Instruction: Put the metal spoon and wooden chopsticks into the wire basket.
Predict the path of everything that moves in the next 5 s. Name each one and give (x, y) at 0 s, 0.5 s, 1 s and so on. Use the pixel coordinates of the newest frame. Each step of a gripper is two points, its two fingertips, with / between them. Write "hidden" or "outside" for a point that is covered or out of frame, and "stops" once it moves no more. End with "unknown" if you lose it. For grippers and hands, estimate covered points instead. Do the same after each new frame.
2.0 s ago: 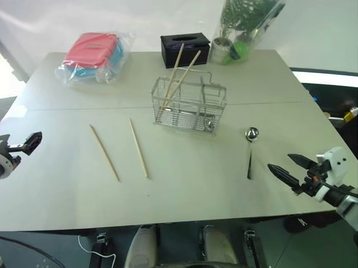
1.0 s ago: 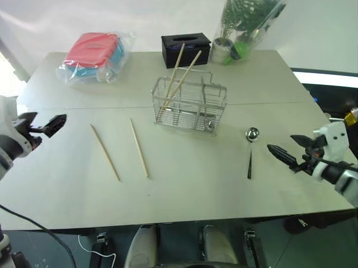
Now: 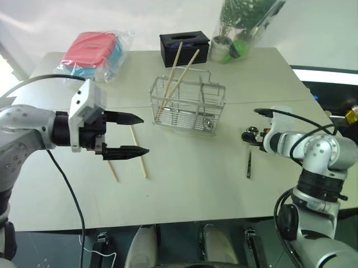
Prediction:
metal spoon: (251, 151) (248, 150) (241, 105) (233, 59) (219, 56) (215, 89) (209, 100) (209, 100) (214, 102) (217, 102) (219, 102)
wooden chopstick: (105, 153) (102, 153) (100, 153) (99, 153) (98, 154) (98, 154) (98, 154) (98, 154) (102, 151) (103, 116) (102, 72)
left gripper: (149, 151)/(144, 121) (152, 161)/(149, 130) (155, 142)/(149, 112) (157, 123)/(148, 94) (158, 114)/(148, 86) (158, 111)/(147, 83) (144, 97)/(128, 74) (101, 102)/(72, 100) (106, 135)/(85, 135) (102, 94)/(87, 94) (94, 45)/(86, 45)
right gripper: (243, 137)/(255, 111) (245, 140)/(250, 137) (241, 90)/(246, 86) (238, 40)/(243, 36) (217, 41)/(227, 38) (206, 60)/(227, 61) (215, 27)/(227, 21) (230, 99)/(239, 75) (224, 116)/(231, 92) (225, 127)/(231, 101) (227, 136)/(233, 109)

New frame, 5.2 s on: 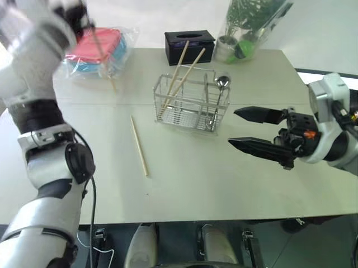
wooden chopstick: (101, 54) (149, 37) (169, 60) (169, 79) (170, 80) (172, 80) (172, 79) (174, 79) (175, 79) (173, 79) (168, 79)
wooden chopstick: (139, 146) (138, 146) (138, 146) (138, 146) (138, 146) (138, 146) (124, 124) (133, 57) (165, 42) (170, 71) (161, 77)
left gripper: (91, 26)/(86, 26) (146, 12)/(141, 12) (171, 31)/(164, 29) (163, 2)/(140, 1) (130, 89)/(111, 88) (135, 124)/(124, 124) (121, 109)/(115, 109) (129, 38)/(123, 38) (169, 3)/(164, 2) (189, 38)/(169, 30) (150, 15)/(123, 7)
right gripper: (228, 140)/(234, 112) (227, 137)/(235, 112) (226, 132)/(237, 108) (224, 125)/(234, 102) (221, 126)/(231, 103) (220, 125)/(231, 102) (221, 124)/(232, 101) (220, 122)/(231, 99) (220, 121)/(231, 100) (224, 120)/(237, 99) (229, 118)/(243, 98)

